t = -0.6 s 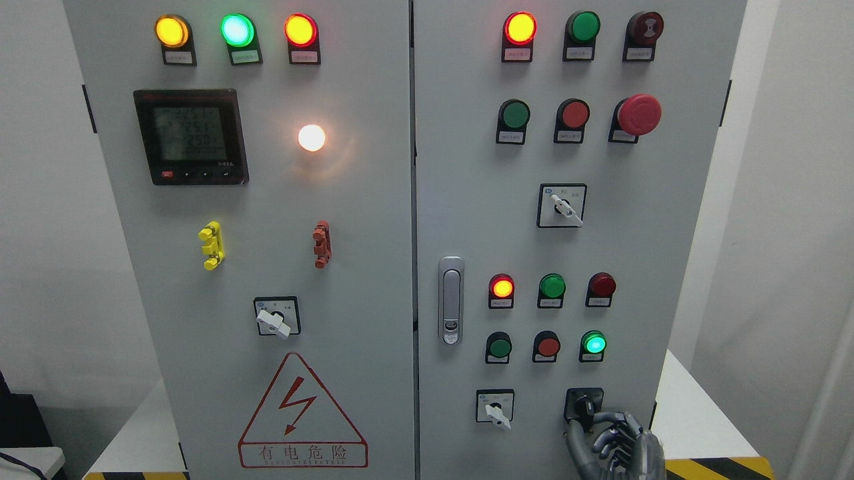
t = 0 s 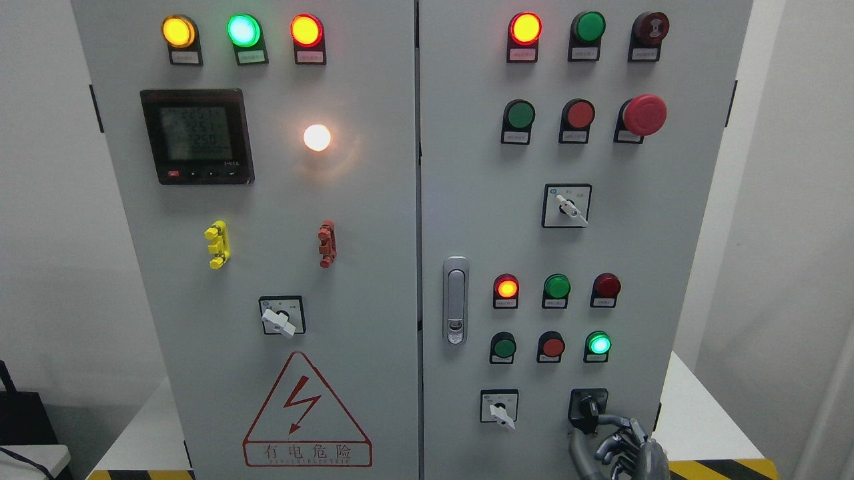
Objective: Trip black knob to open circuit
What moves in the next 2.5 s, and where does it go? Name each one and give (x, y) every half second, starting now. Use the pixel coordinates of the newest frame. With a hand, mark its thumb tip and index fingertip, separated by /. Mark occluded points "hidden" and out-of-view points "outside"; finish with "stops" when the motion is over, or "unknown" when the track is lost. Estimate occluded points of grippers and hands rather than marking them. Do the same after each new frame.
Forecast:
five-fingered robot hand: (578, 431)/(599, 419) (591, 443)/(612, 427) (602, 463)/(624, 437) (612, 479)/(630, 448) outside outside

